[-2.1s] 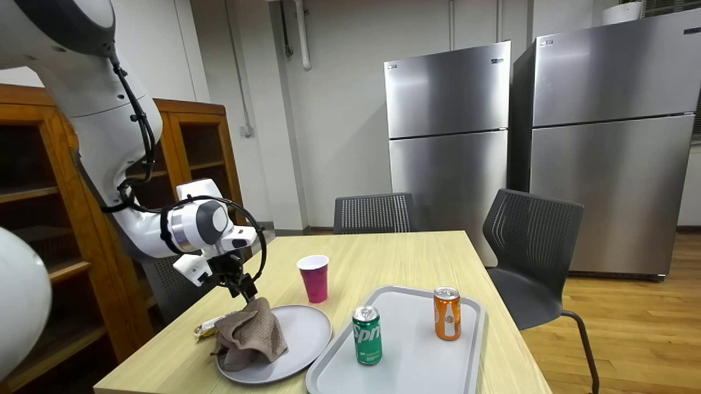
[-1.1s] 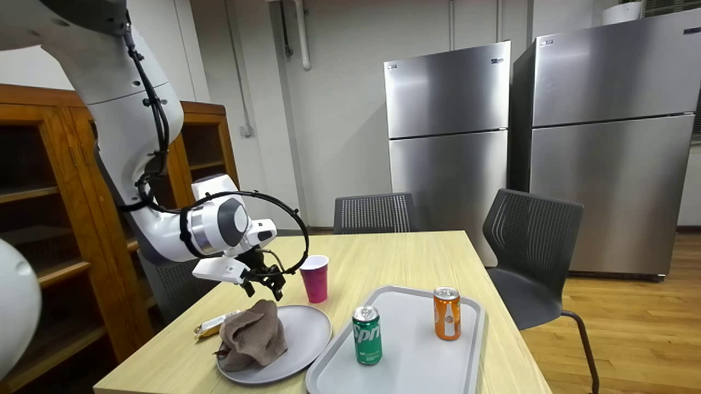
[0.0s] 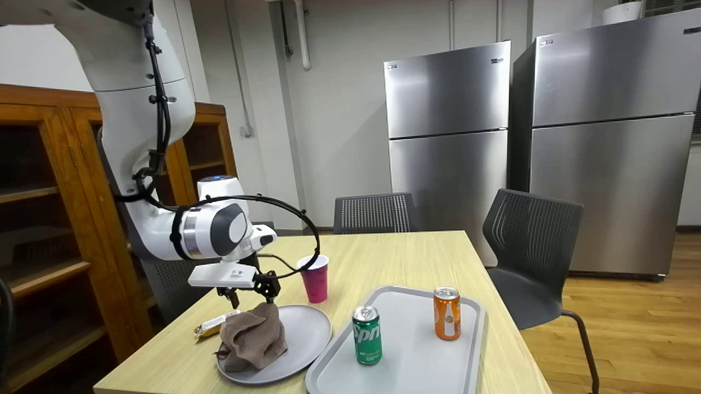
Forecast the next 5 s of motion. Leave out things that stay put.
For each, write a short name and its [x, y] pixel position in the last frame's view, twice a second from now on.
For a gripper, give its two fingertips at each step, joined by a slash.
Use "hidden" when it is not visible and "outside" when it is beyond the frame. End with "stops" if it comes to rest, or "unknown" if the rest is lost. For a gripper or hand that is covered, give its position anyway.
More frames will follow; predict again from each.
gripper: [271, 305]/[238, 306] [271, 306]/[238, 307] [271, 306]/[238, 307] [271, 306]/[237, 307] [271, 301]/[238, 303] [270, 299]/[235, 302] [271, 302]/[235, 307] [268, 308]/[232, 314] [271, 317]/[234, 324] [267, 329]/[229, 340] [268, 333]/[231, 345]

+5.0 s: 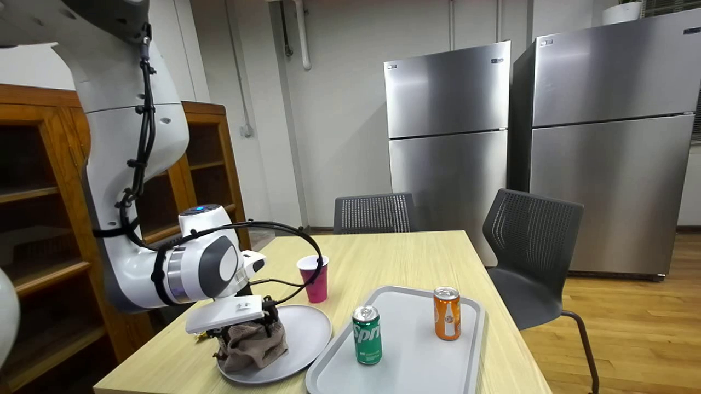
brown cloth: [252, 339] [252, 340] [252, 340] [253, 337] [249, 326] [248, 314] [250, 301] [250, 289] [238, 291] [226, 292] [207, 298]
gripper: [268, 333]/[231, 345] [261, 338]/[242, 344] [254, 339]/[250, 340] [253, 330]/[249, 331] [246, 311]/[242, 312] [235, 299]/[231, 300] [233, 285]/[228, 286] [247, 270]/[243, 270] [239, 269]/[235, 269] [224, 273]/[220, 273] [207, 277]/[203, 277]

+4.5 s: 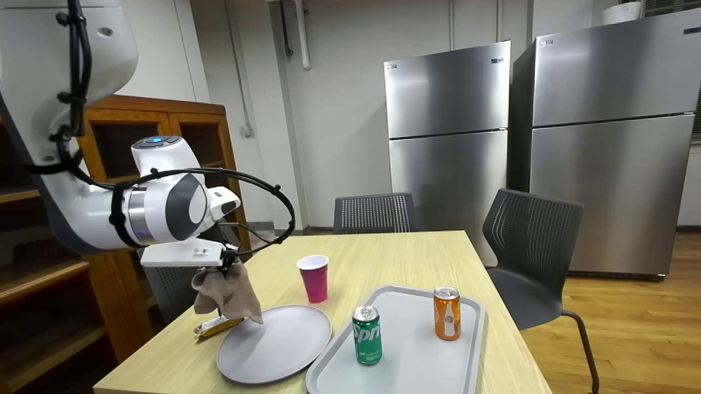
brown cloth: [226, 292] [206, 299] [187, 306] [183, 310] [182, 314] [182, 318] [185, 321] [191, 326] [189, 334] [185, 339] [184, 338]
gripper: [223, 273]/[219, 274] [206, 277]/[202, 278] [183, 285]/[178, 286] [168, 295]/[163, 295] [172, 299]/[167, 299] [179, 298]/[174, 299] [181, 301]/[176, 302] [187, 309]/[183, 310] [182, 323]/[177, 325] [190, 321]/[163, 329] [195, 309]/[156, 320]

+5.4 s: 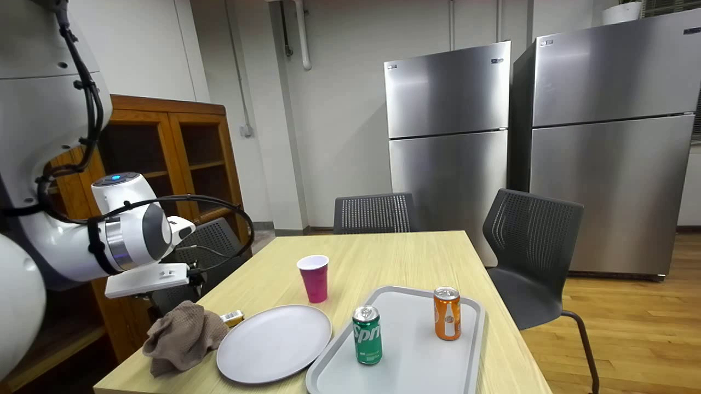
gripper: [197, 293]/[159, 303] [205, 275]/[168, 284] [220, 265]/[183, 273] [256, 260]/[220, 266] [293, 258]/[258, 263] [318, 262]/[283, 266] [342, 269]/[306, 271] [342, 270]/[307, 272] [343, 271]/[307, 273] [350, 284]/[314, 281] [378, 290]/[342, 285]

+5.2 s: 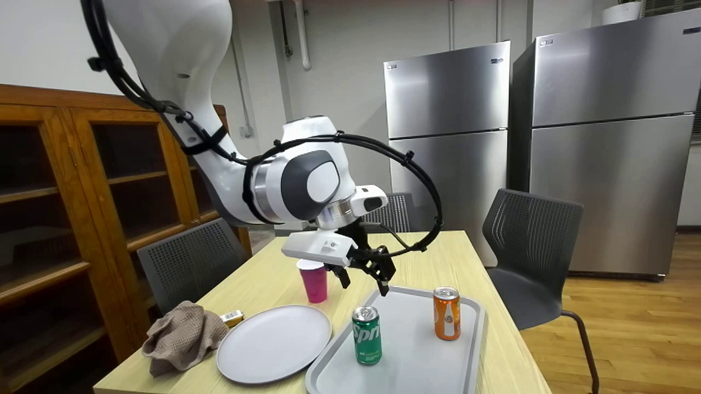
gripper: [385, 292]/[348, 287] [382, 298]/[347, 292] [386, 307]/[350, 301] [385, 317]/[349, 310] [385, 319]/[349, 313] [385, 320]/[349, 313] [378, 332]/[342, 325] [379, 336]/[344, 327] [384, 335]/[348, 326] stops

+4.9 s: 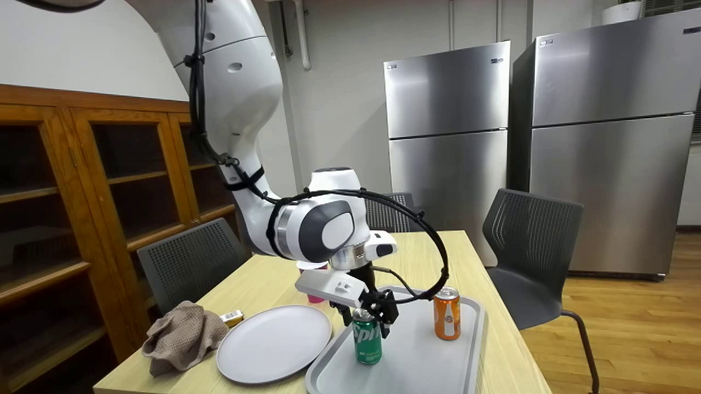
green Sprite can: [367, 336] [367, 336] [367, 336] [363, 333] [347, 318] [319, 312] [291, 315] [268, 319] [255, 327] [252, 334] [248, 341]
gripper: [385, 334]/[350, 325] [385, 336]/[351, 327] [380, 337]/[356, 331] [376, 332]/[351, 327] [362, 318]/[337, 315] [333, 312]/[308, 309] [302, 313]/[277, 310] [281, 317]/[256, 316] [269, 326]/[243, 325] [263, 335]/[237, 335] [263, 336]/[235, 336]

